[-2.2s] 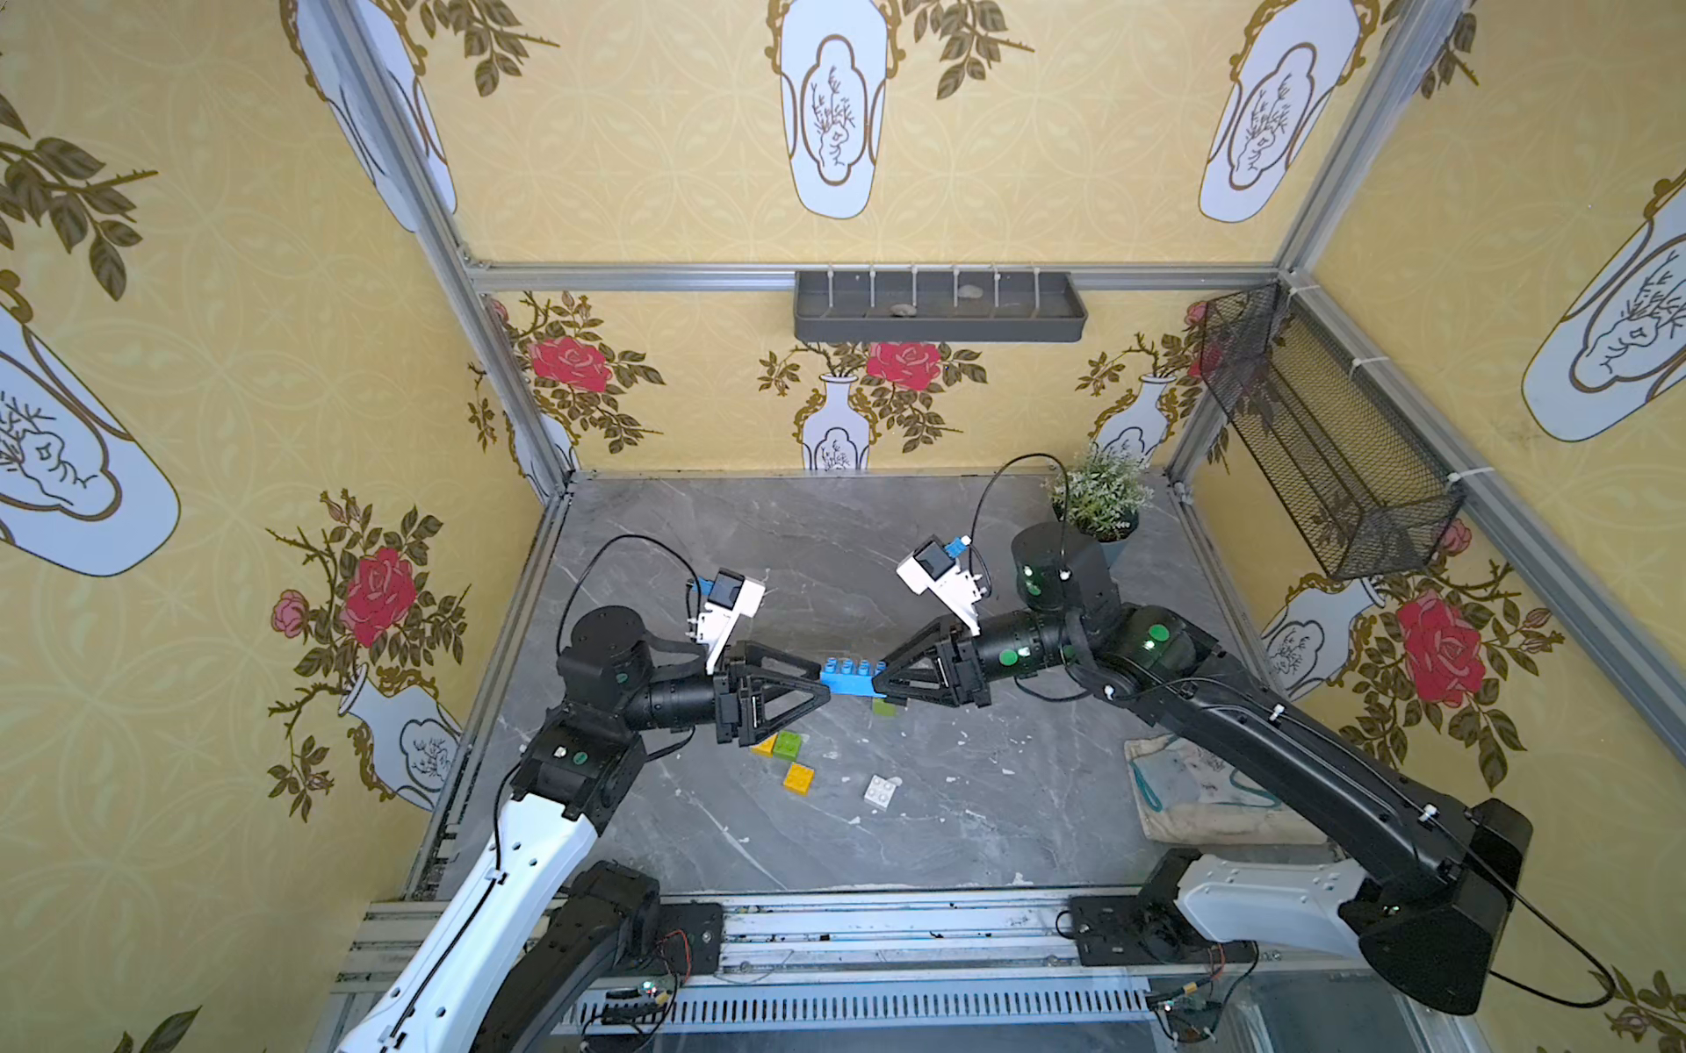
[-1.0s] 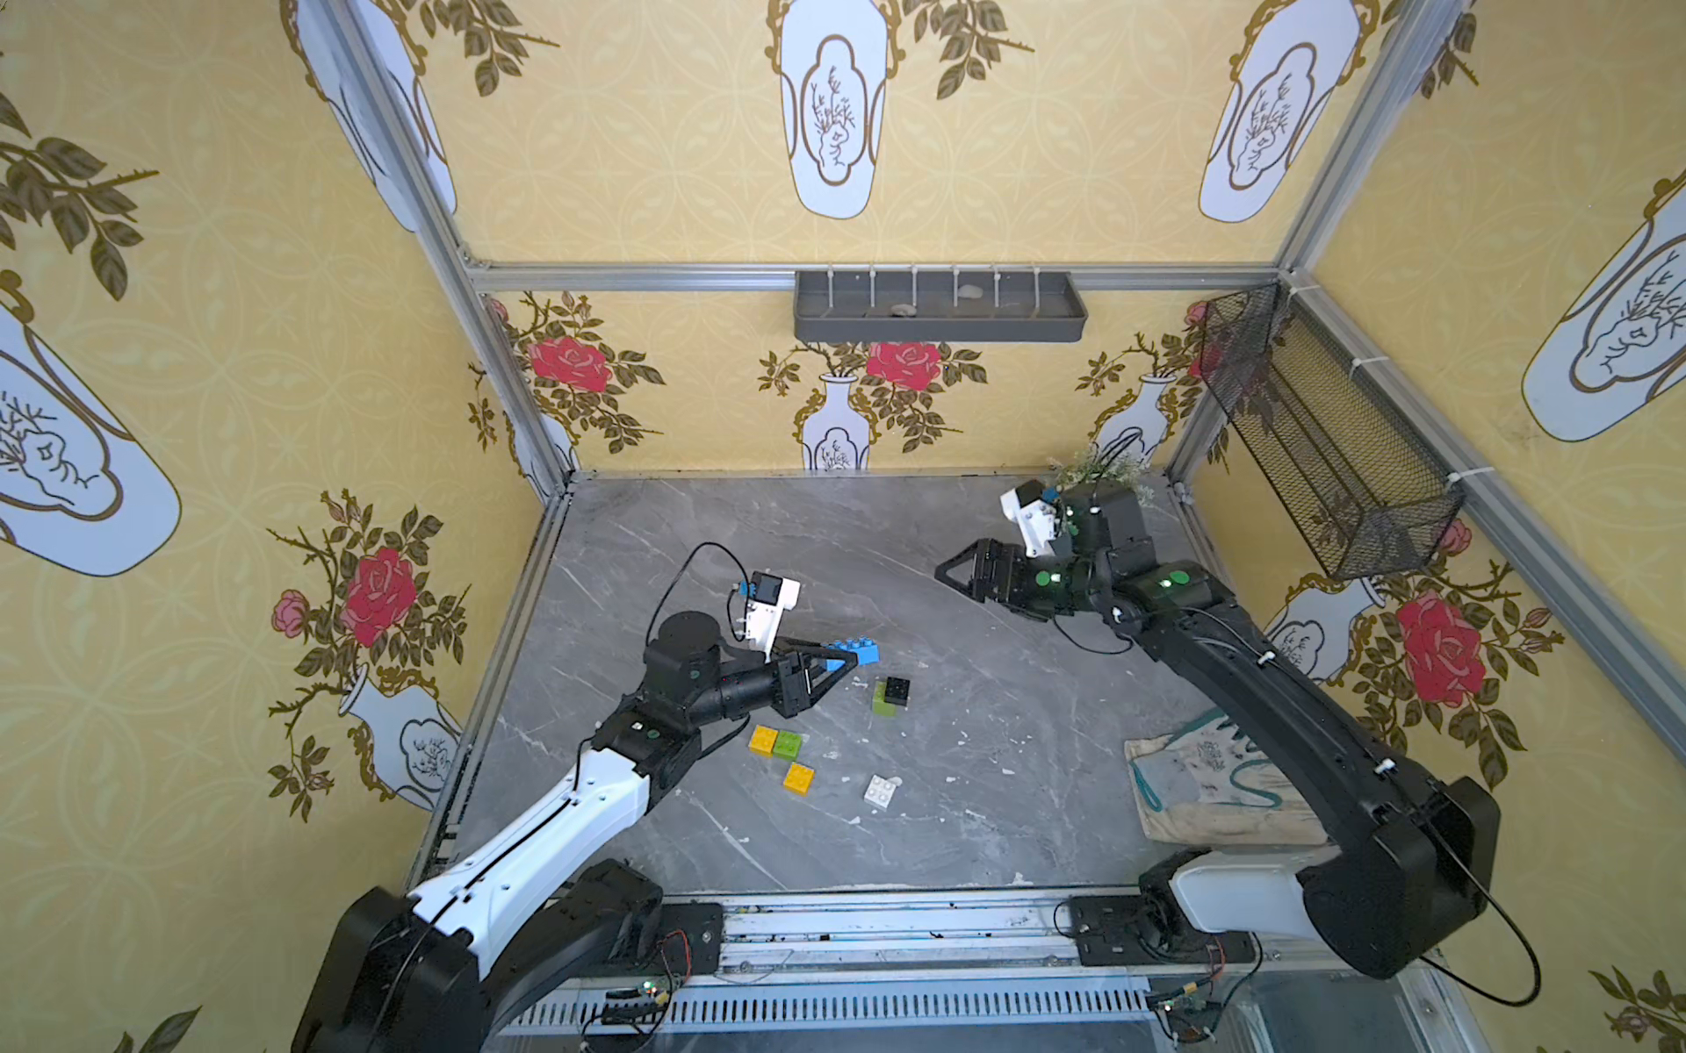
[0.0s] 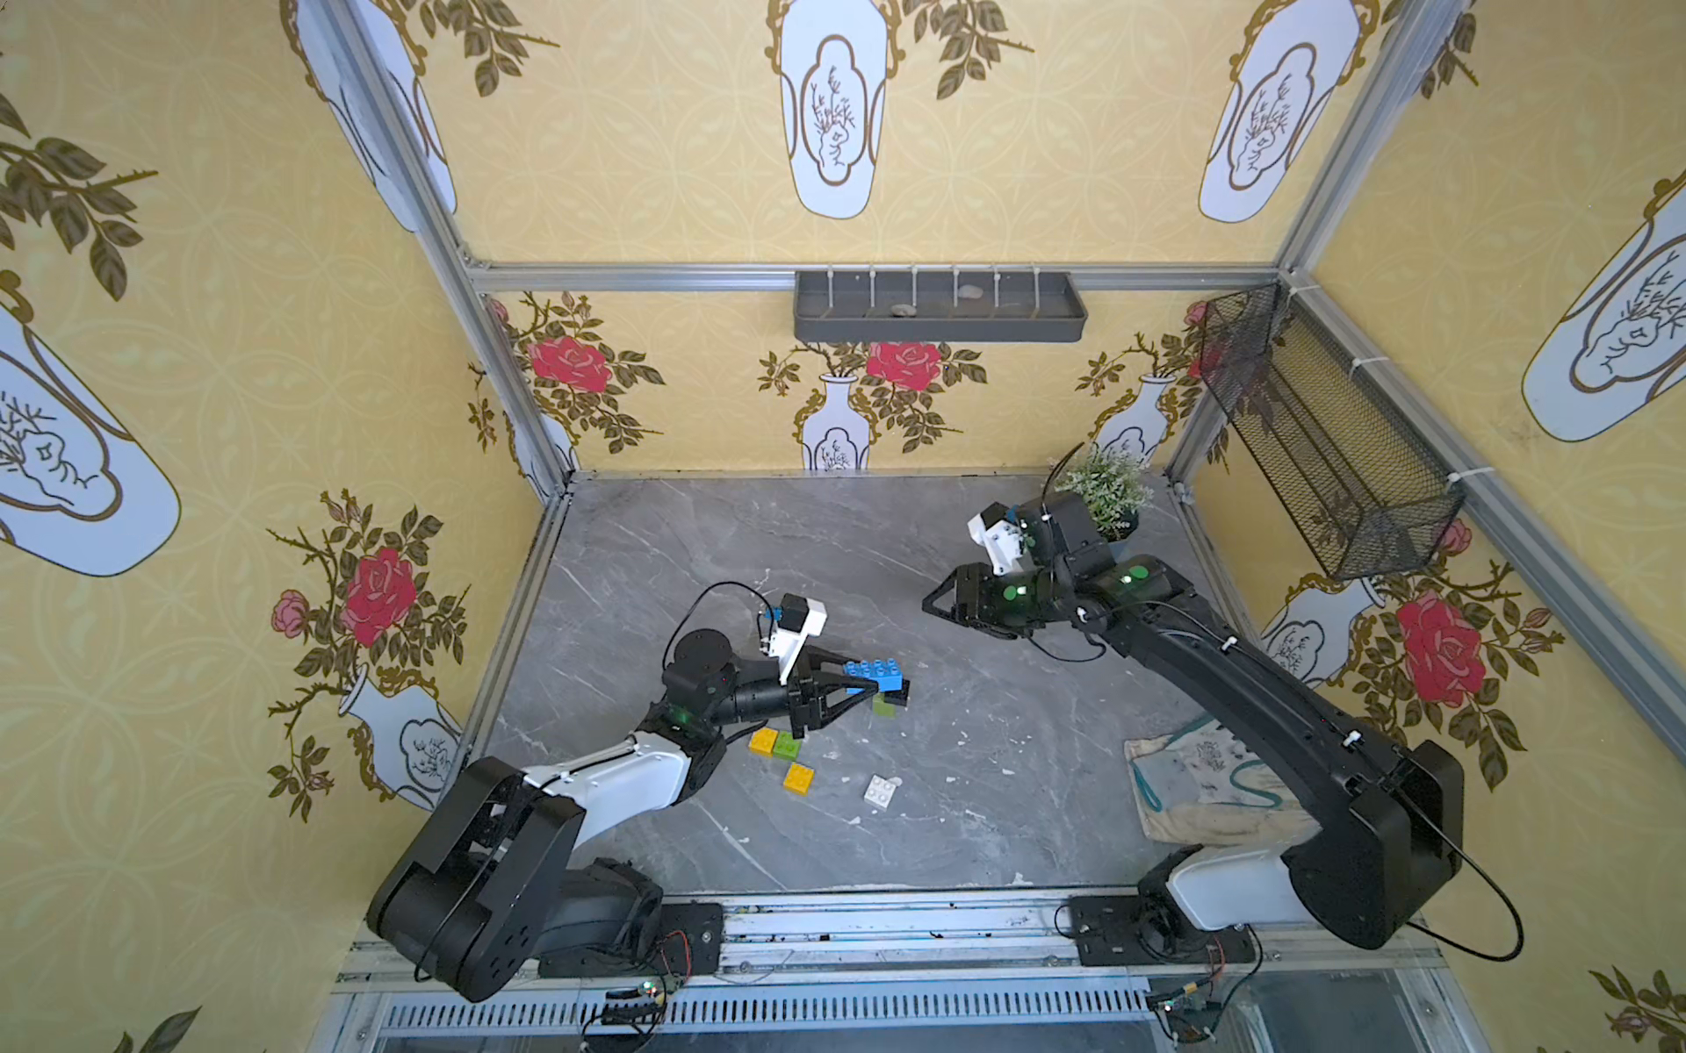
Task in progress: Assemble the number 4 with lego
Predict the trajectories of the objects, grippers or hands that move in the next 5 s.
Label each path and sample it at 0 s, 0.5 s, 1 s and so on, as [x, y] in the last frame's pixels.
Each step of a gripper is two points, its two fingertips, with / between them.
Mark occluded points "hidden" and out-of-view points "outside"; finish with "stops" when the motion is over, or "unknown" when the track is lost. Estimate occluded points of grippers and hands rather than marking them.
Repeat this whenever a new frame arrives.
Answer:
long blue lego brick: [875, 677] [879, 673] [879, 668] [878, 657] [883, 653] [892, 660] [878, 666] [880, 661] [860, 636] [847, 625] [846, 639]
robot's left gripper: [872, 672]/[876, 686] [873, 665]/[877, 683] [879, 665]/[885, 683] [873, 657]/[881, 675] [835, 572]/[887, 622] [814, 634]/[850, 704] [861, 638]/[882, 693] [874, 662]/[880, 679] [856, 639]/[865, 659] [834, 626]/[846, 641] [834, 642]/[845, 657]
robot's right gripper: [922, 606]/[947, 615] [882, 642]/[898, 659] [881, 645]/[889, 655] [885, 653]/[889, 659] [897, 647]/[904, 651] [902, 649]/[908, 652] [886, 651]/[892, 655] [886, 657]/[891, 661] [943, 698]/[970, 711] [903, 739]/[905, 740] [891, 730]/[892, 730]

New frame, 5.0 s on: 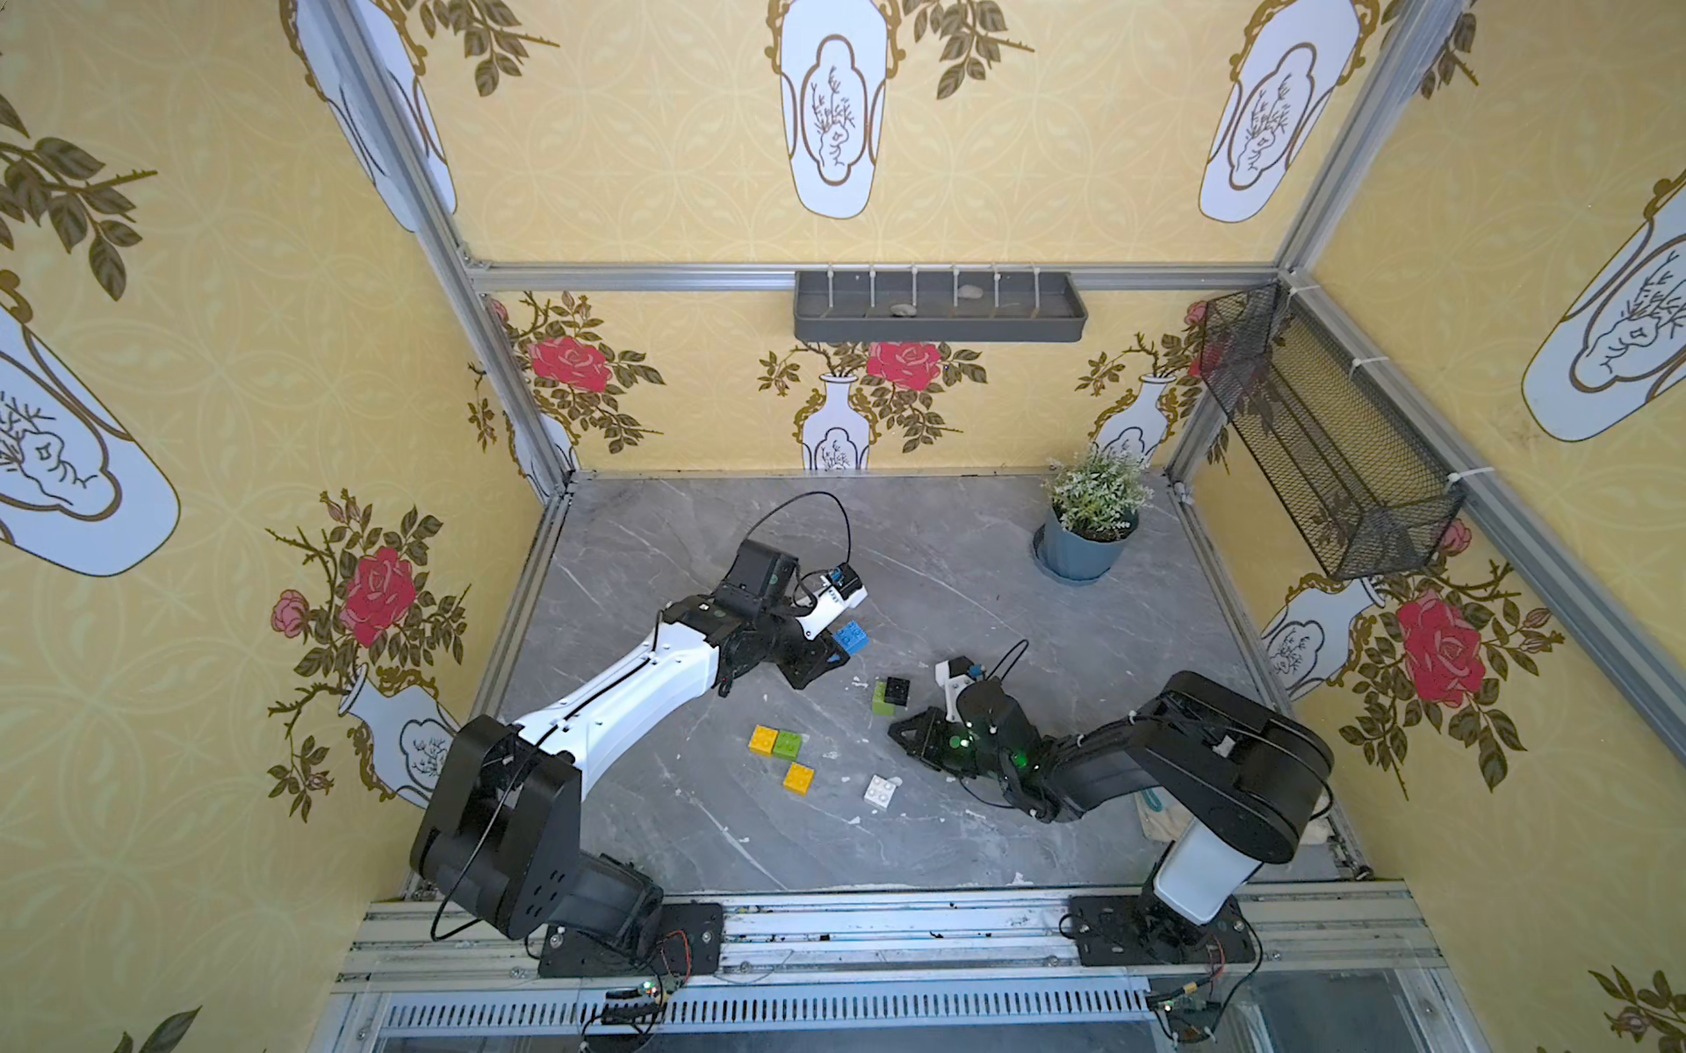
long blue lego brick: [846, 640] [848, 653] [850, 655] [851, 658] [851, 658] [851, 669] [851, 671] [861, 679] [868, 680] stops
robot's left gripper: [834, 643]/[846, 658] [836, 654]/[847, 668] [840, 663]/[851, 677] [837, 660]/[849, 674] [837, 661]/[848, 675] [837, 671]/[849, 685] [836, 670]/[846, 686] [845, 683]/[857, 696] [848, 689]/[862, 701] stops
robot's right gripper: [891, 730]/[892, 730] [894, 715]/[895, 716] [895, 694]/[896, 695] [886, 696]/[887, 697] [890, 706]/[891, 707] [899, 699]/[899, 699] [901, 682]/[901, 682] [899, 661]/[934, 674] [892, 672]/[940, 686] [889, 672]/[932, 688] [883, 672]/[924, 688]

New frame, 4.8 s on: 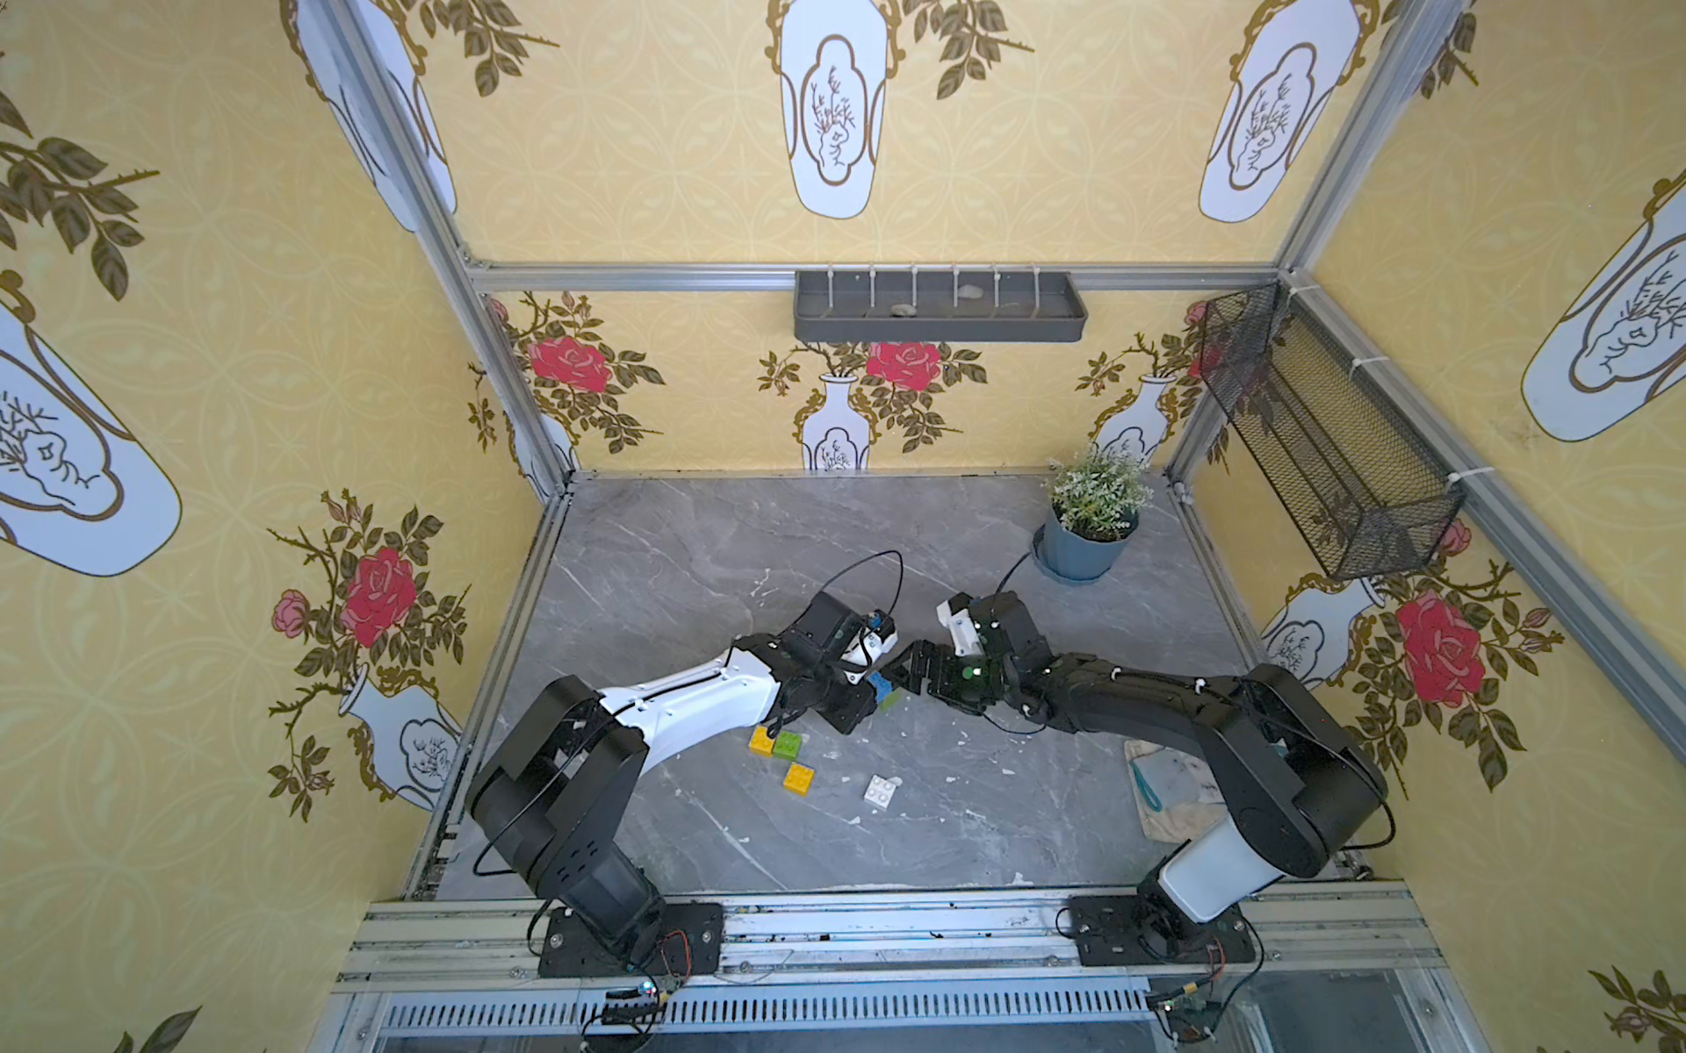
long blue lego brick: [877, 684] hidden hidden hidden hidden [882, 692] [882, 694] [877, 697] [875, 698] [869, 703] [846, 713]
black lego brick: [898, 671] [898, 671] [898, 671] [898, 671] [898, 671] [900, 675] [899, 677] [898, 677] [898, 677] [896, 682] [872, 695]
robot's left gripper: [858, 695]/[873, 707] [860, 696]/[875, 709] [861, 695]/[875, 708] [862, 694]/[876, 707] [861, 691]/[875, 705] [867, 697]/[880, 711] [854, 680]/[898, 732] [783, 646]/[849, 682] [728, 673]/[789, 660] [751, 688]/[805, 675] [761, 698]/[811, 685]
robot's right gripper: [884, 672]/[926, 689] [880, 673]/[920, 689] [882, 679]/[918, 693] [886, 681]/[906, 690] [888, 686]/[905, 695] [902, 684]/[942, 701] [907, 692]/[948, 708] [913, 639]/[925, 641] [881, 621]/[888, 622] [885, 665]/[891, 667] [897, 671]/[911, 675]

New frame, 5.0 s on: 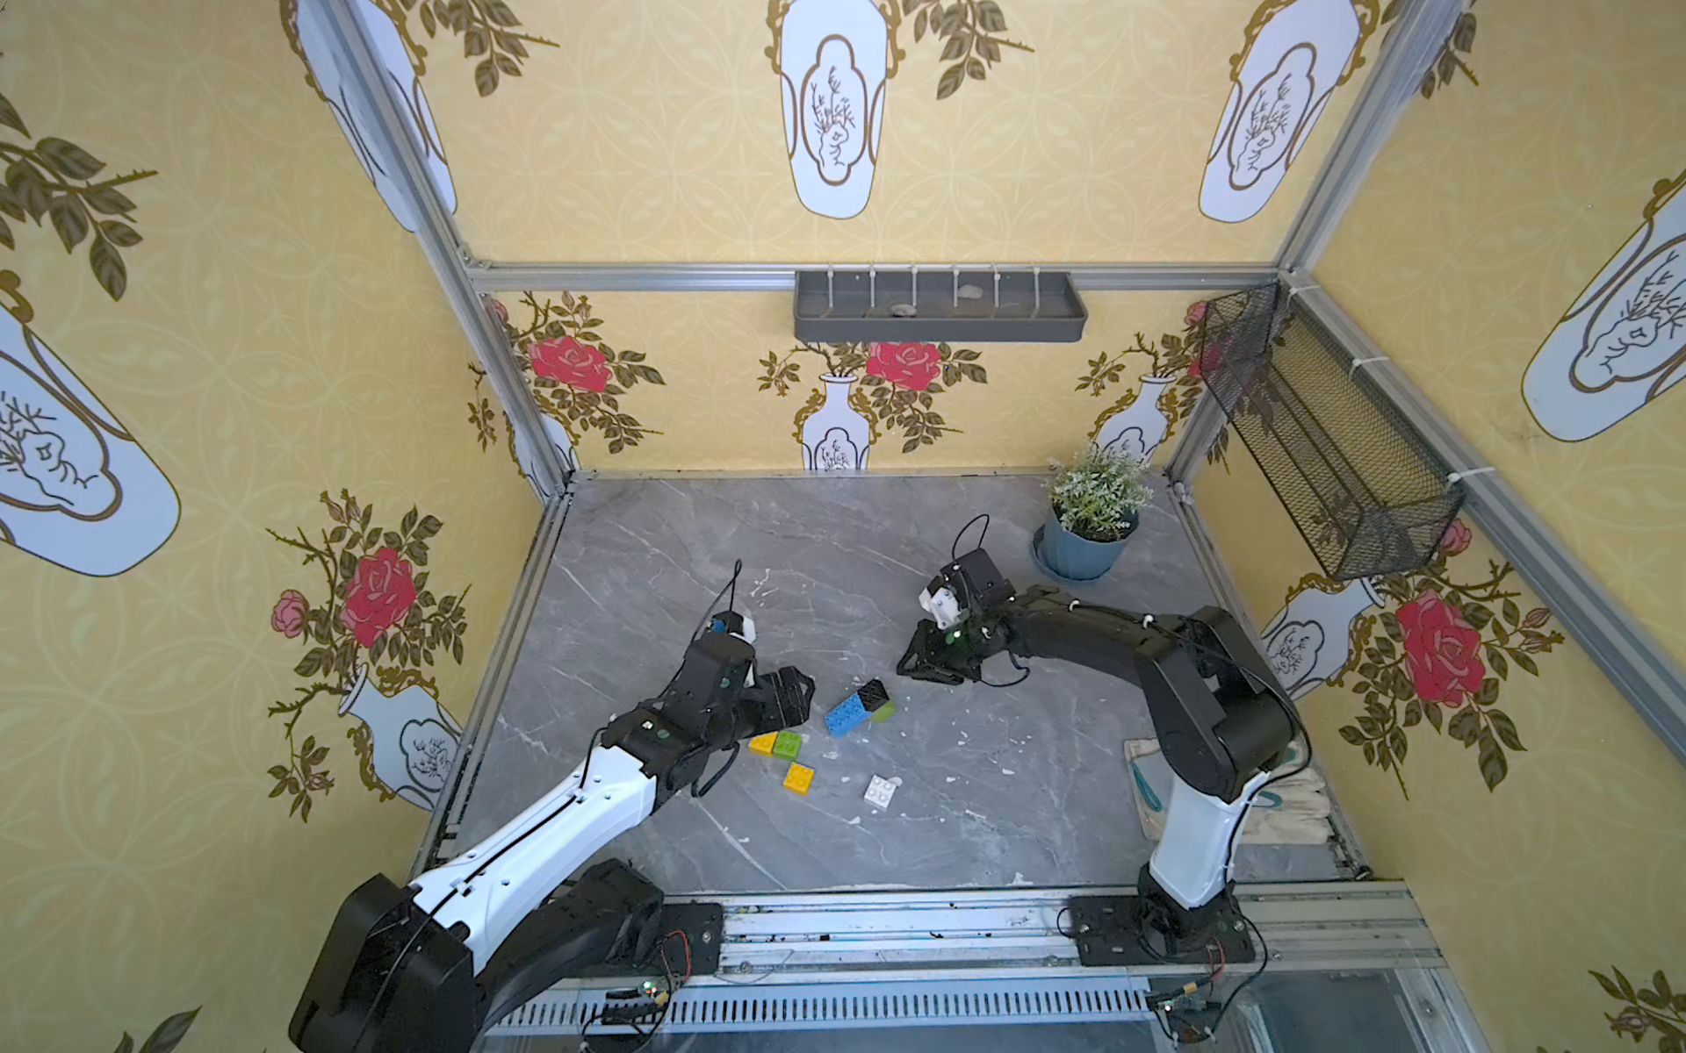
robot's right gripper: [897, 671]/[911, 675] [877, 659]/[914, 663] [865, 689]/[885, 693] [876, 689]/[888, 693] [890, 691]/[900, 698] [896, 693]/[909, 704] [901, 668]/[928, 684] [888, 742]/[928, 751] [867, 774]/[902, 779] [867, 784]/[894, 787] [867, 789]/[895, 792]

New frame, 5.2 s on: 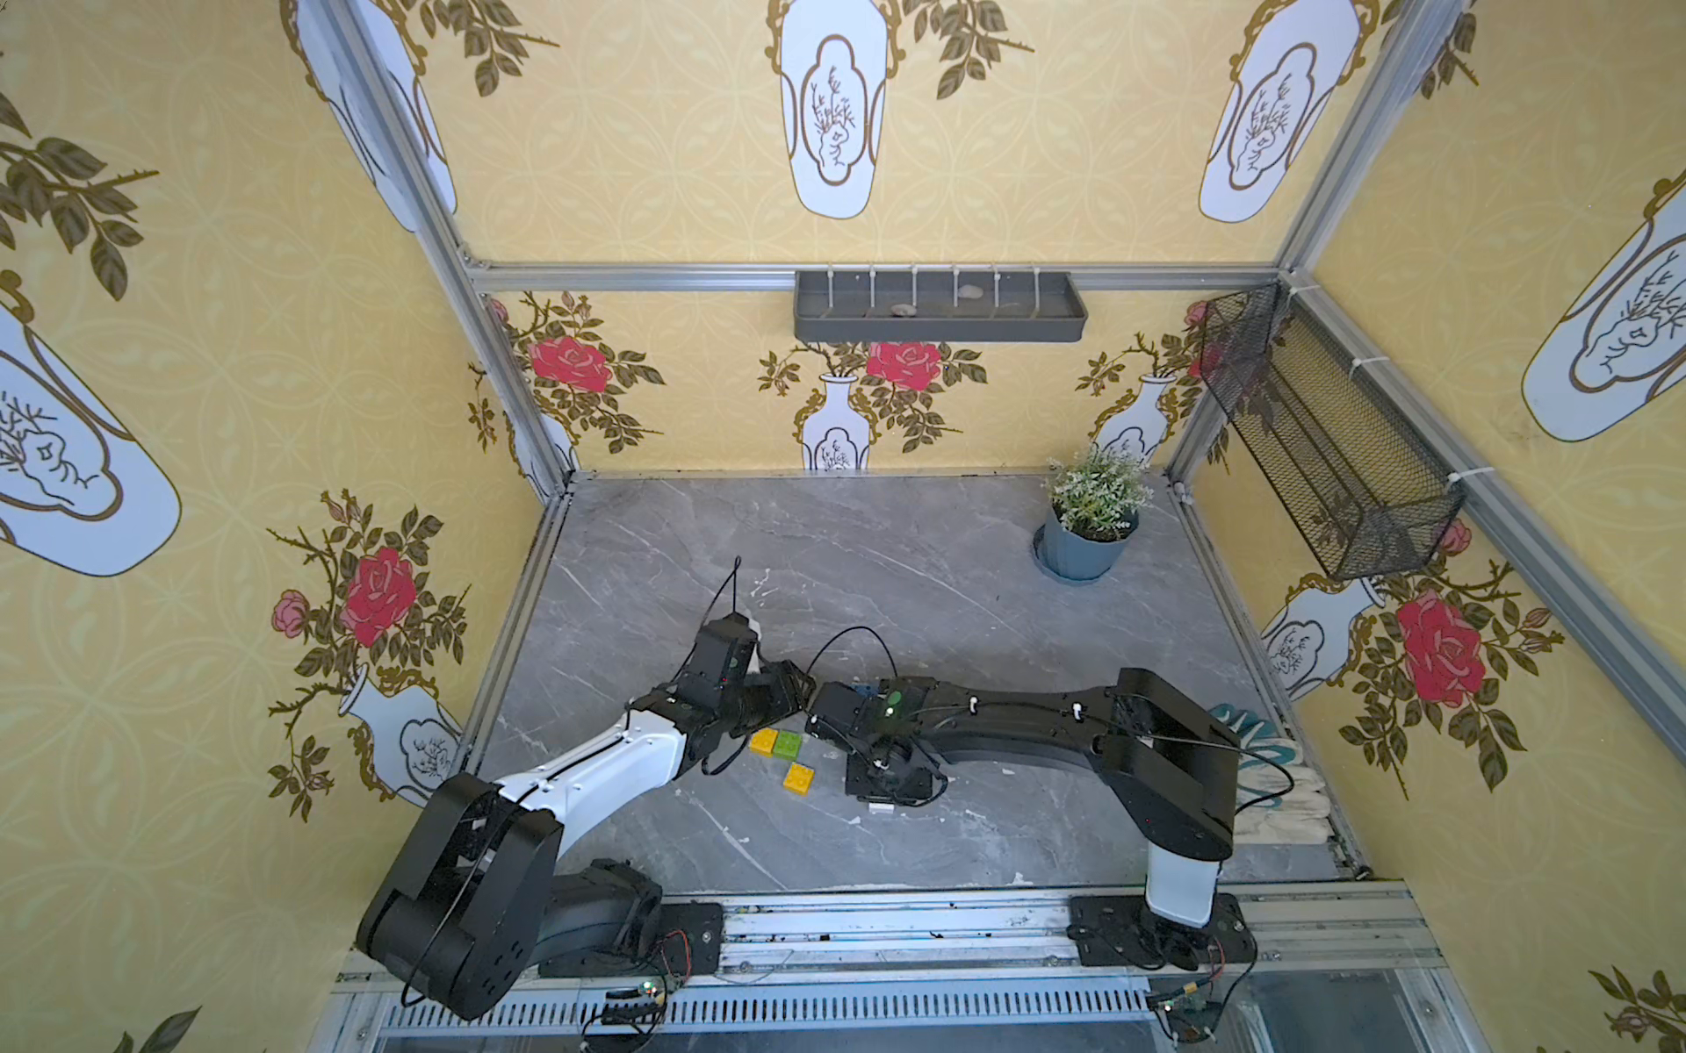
white lego brick: [880, 798] hidden hidden [890, 680] stops
robot's right gripper: [873, 790]/[891, 792] [865, 793]/[890, 794] [866, 725]/[885, 727] [881, 672]/[901, 673] [880, 680]/[900, 681] stops

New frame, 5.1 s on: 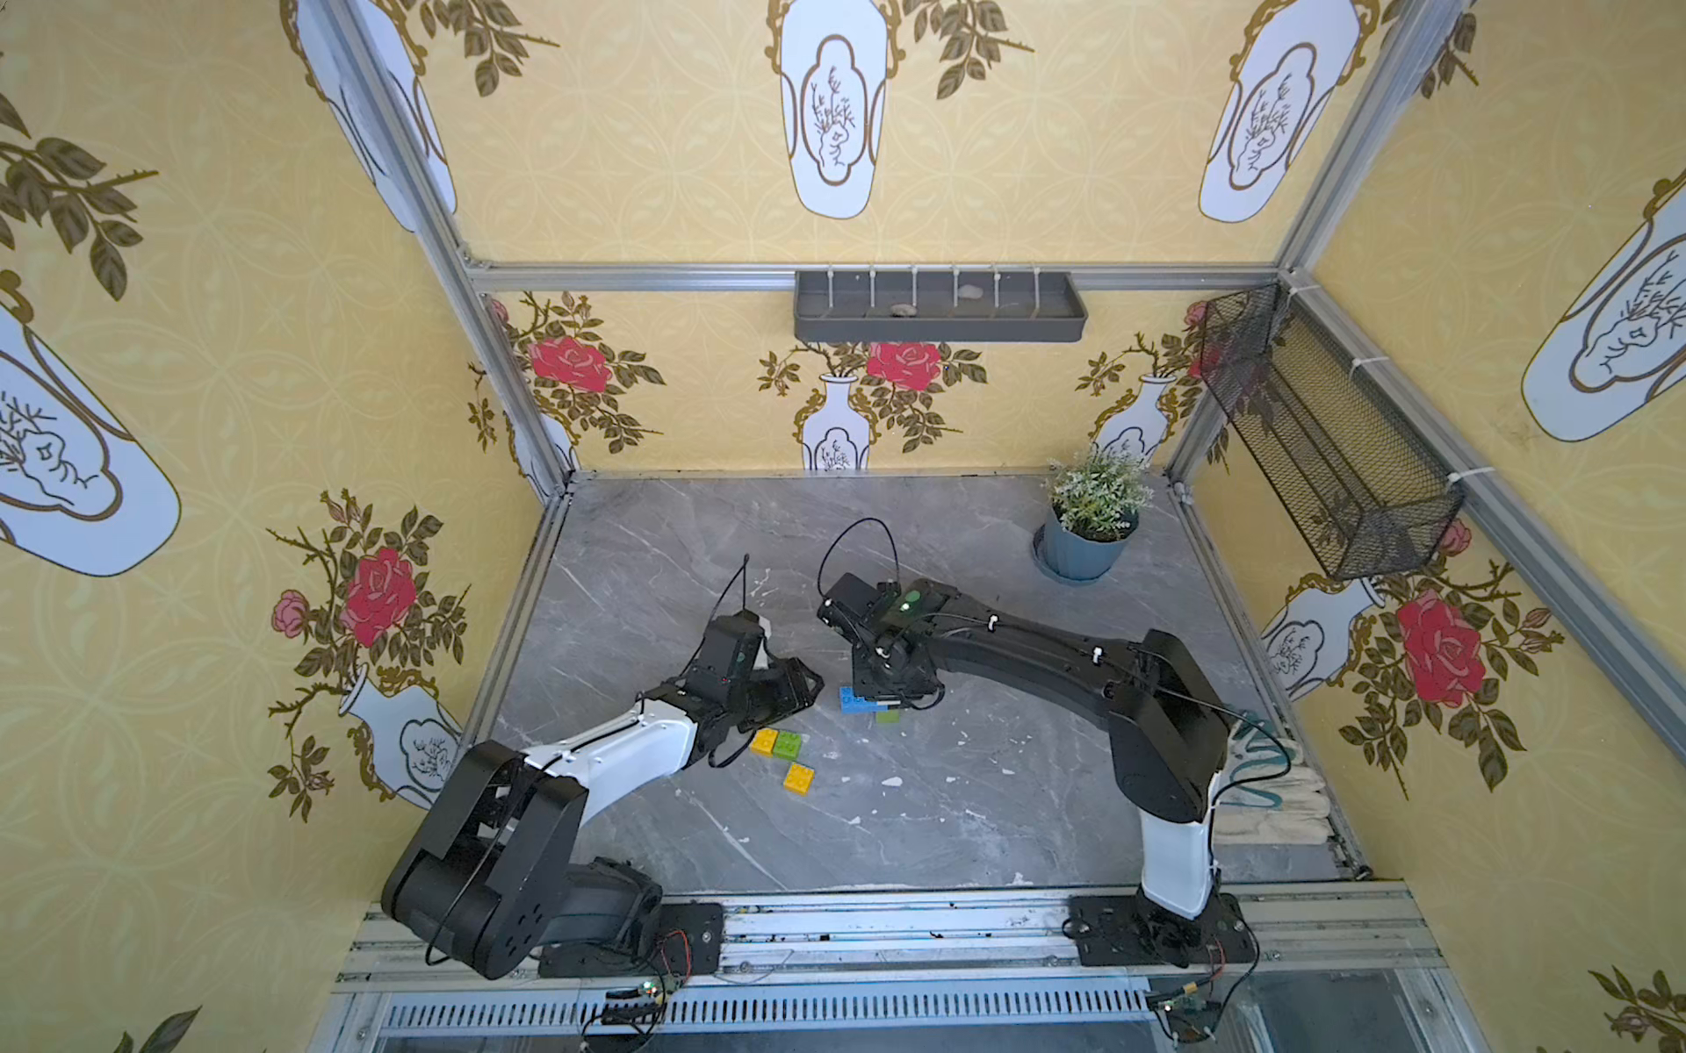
robot's left gripper: [793, 696]/[822, 682] [793, 696]/[822, 682] [794, 695]/[822, 682] [795, 693]/[823, 681] [796, 688]/[824, 675] [717, 708]/[748, 686] [694, 726]/[722, 701] [707, 722]/[733, 698] [713, 721]/[739, 699] [716, 719]/[741, 697] [726, 711]/[751, 691]
robot's right gripper: [878, 687]/[897, 686] [879, 686]/[898, 685] [881, 692]/[900, 692] [878, 681]/[903, 682] [867, 672]/[909, 672] [797, 756]/[843, 732] [772, 787]/[809, 754] [784, 789]/[809, 765] [789, 791]/[813, 767] [790, 778]/[804, 765] [802, 766]/[819, 754]

